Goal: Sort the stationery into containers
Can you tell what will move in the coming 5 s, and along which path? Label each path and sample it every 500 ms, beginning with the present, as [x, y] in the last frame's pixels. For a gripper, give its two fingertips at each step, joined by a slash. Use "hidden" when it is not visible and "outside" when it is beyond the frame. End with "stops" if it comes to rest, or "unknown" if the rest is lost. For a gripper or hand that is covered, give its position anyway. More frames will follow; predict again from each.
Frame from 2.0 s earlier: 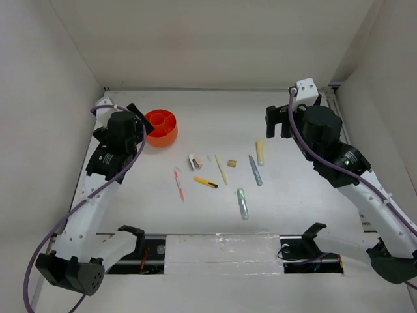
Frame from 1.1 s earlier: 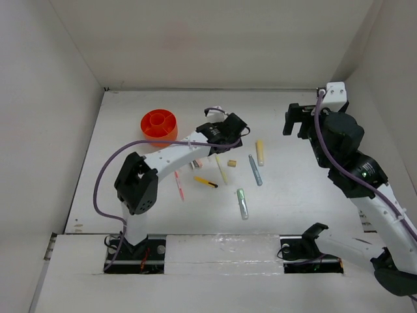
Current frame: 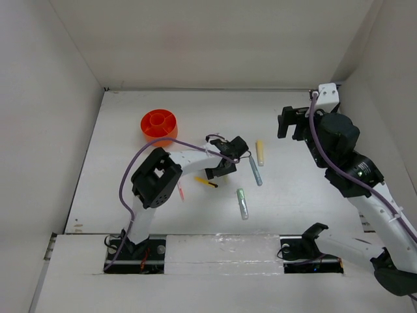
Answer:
thin yellow pen: [221, 170] [221, 170] [221, 170] hidden hidden hidden hidden hidden hidden hidden [169, 139]
robot's left gripper: [213, 176]/[225, 172] [217, 175]/[224, 173] [222, 173]/[223, 173] [220, 169]/[221, 169] [184, 121]/[185, 120] [139, 145]/[141, 144] [139, 149]/[141, 148] [139, 149]/[141, 148] [140, 148]/[141, 148] [140, 148]/[141, 147] [170, 146]/[171, 145]
robot's right gripper: [281, 114]/[311, 110] [282, 114]/[312, 110] [284, 114]/[314, 110] [284, 113]/[314, 110] [259, 109]/[283, 103] [211, 144]/[225, 135] [205, 147]/[215, 140] [205, 155]/[213, 149] [207, 157]/[213, 153] [210, 157]/[210, 157] [216, 125]/[217, 125]

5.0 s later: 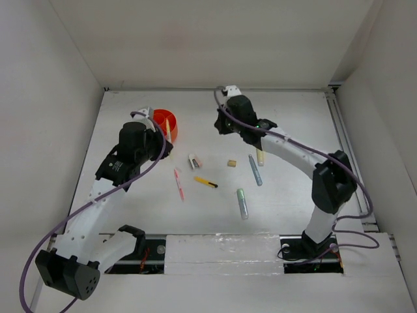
thin yellow pen: [169, 139] [191, 151] [192, 151] [189, 148] stops
clear pen cap: hidden [200, 117] [197, 118] [196, 120] [195, 121] [193, 119] [192, 118] stops
robot's left gripper: [170, 146]/[171, 145] [191, 155]/[192, 156] [191, 155]/[192, 155] [187, 150]/[189, 150] stops
robot's right gripper: [216, 125]/[217, 125] [200, 116]/[200, 116] [199, 114]/[199, 114] [199, 117]/[199, 117] [197, 114]/[197, 114] [194, 115]/[195, 115] stops

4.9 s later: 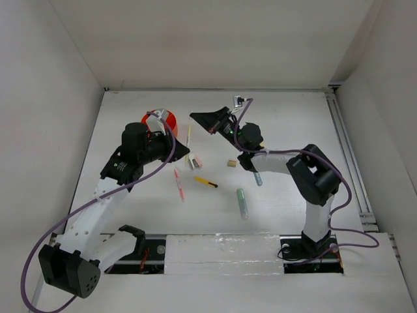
robot's right gripper: [192, 113]/[192, 113] [193, 112]/[193, 112] [191, 113]/[191, 113] [191, 113]/[191, 113] [191, 114]/[191, 114] [190, 117]/[190, 117] [190, 118]/[190, 118] [188, 122]/[188, 122] stops

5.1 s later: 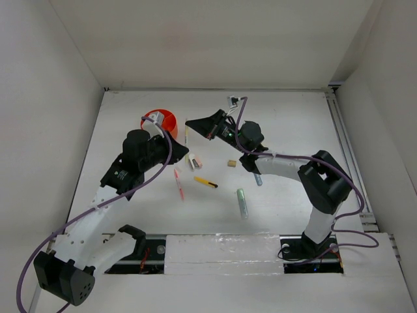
thin yellow pen: [186, 143] [184, 136] [167, 112] hidden hidden [139, 97] [142, 103] [147, 113] [147, 115] stops
clear pen cap: [186, 123] [179, 117] [160, 95] hidden hidden [138, 83] [140, 89] [145, 100] [145, 102] hidden [149, 106]
robot's left gripper: [185, 148]/[187, 148] [184, 138]/[186, 138] [176, 125]/[177, 125] [147, 105]/[148, 105] [137, 102]/[138, 102] [140, 106]/[141, 106] [142, 110]/[144, 110] [145, 118]/[147, 118] [140, 118]/[148, 118] [118, 101]/[142, 99] [107, 104]/[128, 88]
robot's right gripper: [186, 124]/[186, 124] [184, 127]/[184, 126] [197, 123]/[196, 122] [211, 126]/[213, 123] [210, 135]/[211, 133] [211, 134]/[212, 129] [211, 135]/[212, 129] [211, 135]/[212, 129] [212, 134]/[213, 126] [207, 134]/[213, 122] [223, 121]/[243, 112]

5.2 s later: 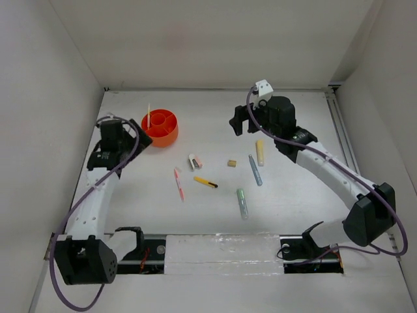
thin pink pen: [179, 185] [179, 185] [179, 185] [178, 184] [166, 171] [140, 154] [121, 153] [123, 151] [123, 151] [124, 151] [150, 152]
robot's left gripper: [132, 154]/[151, 139] [163, 180]/[183, 168] [169, 195]/[187, 187] [171, 191]/[182, 187] [177, 187]/[178, 186] [118, 153]/[119, 152] [123, 155]/[124, 154] [125, 153]/[126, 152] [126, 153]/[127, 152] [126, 152]/[127, 152] [164, 150]/[165, 150]
robot's right gripper: [230, 121]/[250, 112] [224, 120]/[243, 110] [217, 122]/[235, 111] [213, 124]/[230, 113] [212, 129]/[226, 116] [191, 144]/[202, 129] [174, 166]/[180, 156] [175, 168]/[181, 160] [177, 171]/[181, 166] [178, 170]/[178, 169] [210, 123]/[210, 123]

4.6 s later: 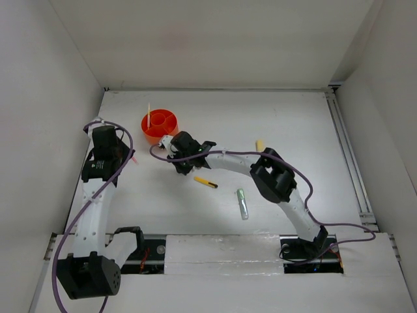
thin pink pen: [125, 150] [158, 152] [191, 155] [220, 156] [221, 157] [222, 156] [221, 155] [220, 154] stops
robot's left gripper: [127, 151]/[128, 150] [185, 156]/[186, 156] [220, 171]/[221, 172] [220, 160]/[221, 160] [221, 159]/[222, 159] [221, 160]/[222, 161] [220, 159]/[221, 159] [219, 158]/[220, 158] stops
robot's right gripper: [180, 170]/[180, 170] [225, 108]/[225, 108] [225, 119]/[225, 119] [227, 123]/[227, 123] [225, 124]/[225, 124] [225, 122]/[225, 122] [224, 123]/[224, 123] [224, 124]/[224, 124] [222, 126]/[222, 126] [221, 128]/[221, 128] [222, 124]/[222, 124]

